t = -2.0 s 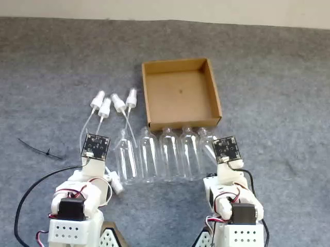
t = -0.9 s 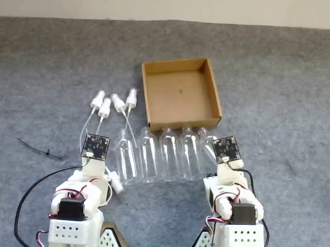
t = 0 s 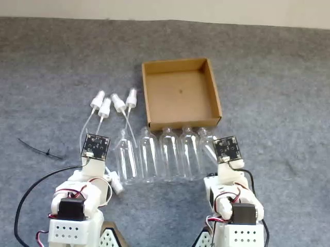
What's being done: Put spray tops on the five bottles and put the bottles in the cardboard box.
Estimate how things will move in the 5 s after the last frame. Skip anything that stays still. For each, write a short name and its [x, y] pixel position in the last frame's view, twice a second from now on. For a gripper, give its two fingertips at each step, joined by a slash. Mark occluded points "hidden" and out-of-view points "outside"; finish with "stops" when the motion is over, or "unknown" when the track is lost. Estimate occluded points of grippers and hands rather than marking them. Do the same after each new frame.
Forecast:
left gripper: [95, 167]/[99, 168] [75, 166]/[79, 167] [75, 166]/[79, 167] [75, 166]/[79, 167] [75, 166]/[79, 167] [75, 166]/[79, 167] [75, 166]/[79, 167] [75, 166]/[79, 167] [75, 166]/[79, 167] [75, 166]/[79, 167] [67, 159]/[72, 160]
right gripper: [219, 170]/[223, 169] [219, 166]/[235, 164] [221, 150]/[241, 145] [210, 152]/[231, 144] [216, 151]/[238, 144] [233, 148]/[256, 145] [250, 146]/[274, 147] [257, 145]/[280, 148] [259, 147]/[281, 146] [259, 148]/[281, 145] [256, 130]/[278, 127]

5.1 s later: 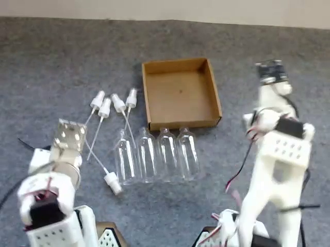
clear plastic bottle: [125, 157] [125, 157] [126, 155] [128, 151] stops
white spray top with tube: [105, 169] [105, 169] [106, 170] [106, 169] hidden hidden [105, 163] [105, 165] [105, 165] hidden hidden
black zip tie: [40, 151] hidden [40, 151] [40, 151] [40, 151] [40, 151] [40, 151] [40, 151] [40, 151] [26, 151] [5, 150]
left gripper: [65, 157]/[70, 158] [79, 152]/[84, 162] [104, 167]/[105, 184] [107, 168]/[107, 179] [95, 165]/[97, 173] [93, 161]/[97, 170] [102, 160]/[108, 171] [107, 163]/[106, 178] [106, 167]/[106, 176] [98, 151]/[100, 159] [88, 103]/[96, 108]
right gripper: [255, 125]/[277, 122] [236, 135]/[258, 128] [235, 138]/[257, 130] [235, 140]/[256, 132] [235, 140]/[256, 132] [235, 140]/[256, 132] [235, 140]/[256, 132] [235, 140]/[256, 132] [234, 142]/[256, 134] [234, 143]/[256, 136] [216, 125]/[238, 118]

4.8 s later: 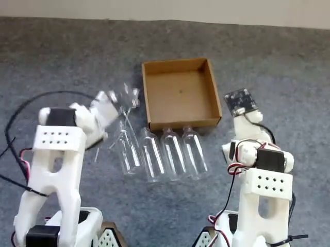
clear plastic bottle: hidden [192, 99] [185, 107] [181, 123] [180, 126] [180, 127] [180, 127] [182, 128] [183, 129] [184, 129] [182, 127]
white spray top with tube: hidden [84, 82] [119, 69] [163, 54] [190, 56] [191, 56] [188, 62] [188, 76] [189, 91] [187, 102] [180, 109]
left gripper: [90, 128]/[96, 134] [85, 66]/[96, 70] [123, 40]/[140, 45] [169, 21]/[189, 29] [196, 26]/[215, 34] [195, 26]/[214, 35] [190, 33]/[209, 42] [190, 48]/[206, 57] [191, 64]/[205, 71] [186, 69]/[202, 76] [173, 60]/[198, 67]
right gripper: [235, 142]/[256, 134] [187, 101]/[212, 93] [170, 103]/[195, 94] [164, 120]/[189, 107] [164, 125]/[188, 109] [164, 123]/[188, 109] [163, 123]/[188, 109] [164, 125]/[190, 110] [166, 127]/[193, 111] [166, 127]/[193, 110] [165, 123]/[190, 107]

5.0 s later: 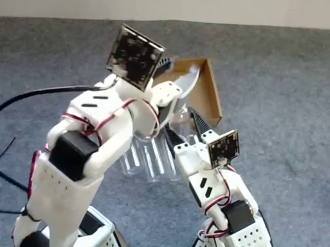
clear plastic bottle: [182, 127] [181, 126] [180, 126] [174, 122] [157, 109] [141, 97] [144, 98] [147, 99] [150, 100] [153, 85] [156, 70]
white spray top with tube: [180, 109] [179, 108] [177, 108] [170, 104] [154, 90] [137, 76] [141, 79] [144, 82] [147, 85] [151, 71] [155, 57]
left gripper: [173, 60]/[198, 67] [175, 63]/[192, 68] [172, 71]/[182, 74] [157, 87]/[167, 90] [134, 103]/[151, 107] [111, 119]/[135, 125] [112, 120]/[136, 126] [113, 120]/[136, 127] [113, 121]/[137, 128] [104, 118]/[128, 123] [95, 115]/[118, 119]
right gripper: [165, 123]/[190, 107] [163, 121]/[188, 108] [163, 121]/[187, 109] [157, 117]/[182, 106] [142, 105]/[167, 95] [128, 93]/[152, 84] [131, 93]/[154, 85] [133, 94]/[157, 85] [136, 95]/[160, 86] [140, 80]/[163, 72] [144, 65]/[166, 59]

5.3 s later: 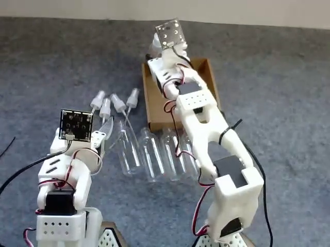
clear plastic bottle: [158, 61] [160, 66] [161, 70] [162, 71] hidden [162, 71] stops
clear plastic bottle: [194, 153] [194, 153] [194, 153] [194, 153] [194, 153] [194, 153] [194, 153] [194, 153] [197, 153] [203, 153] hidden
white spray top with tube: [158, 48] [159, 54] [160, 58] [162, 59] hidden hidden [162, 59] stops
right gripper: [147, 56]/[168, 50] [149, 62]/[169, 57] [150, 68]/[171, 62] [150, 71]/[173, 64] [150, 62]/[175, 56] [151, 56]/[177, 50] [166, 68]/[192, 62] [179, 113]/[203, 107] [186, 151]/[209, 145] [217, 151]/[239, 149] [262, 148]/[284, 151]

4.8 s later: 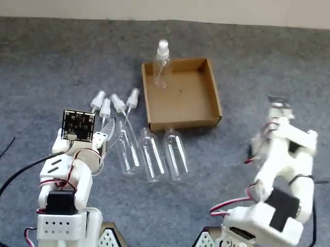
clear plastic bottle: hidden hidden hidden hidden hidden [263, 146] [263, 146] [265, 146] [265, 146] [250, 122] [198, 110]
white spray top with tube: [91, 115] [91, 115] [91, 115] [91, 115] [91, 115] [91, 115] [91, 115] [91, 115] [88, 116] hidden [74, 103]
left gripper: [91, 115]/[114, 118] [95, 115]/[119, 118] [95, 115]/[119, 118] [95, 115]/[119, 118] [95, 115]/[119, 118] [71, 109]/[93, 112] [69, 98]/[92, 105] [87, 92]/[105, 96] [88, 101]/[100, 105] [61, 78]/[71, 81] [70, 68]/[85, 70]
right gripper: [255, 149]/[277, 151] [266, 147]/[288, 150] [265, 145]/[286, 149] [264, 141]/[285, 144] [267, 134]/[288, 137] [256, 136]/[278, 136] [250, 138]/[273, 136] [251, 138]/[274, 136] [251, 138]/[274, 136] [235, 117]/[259, 112] [181, 104]/[206, 96]

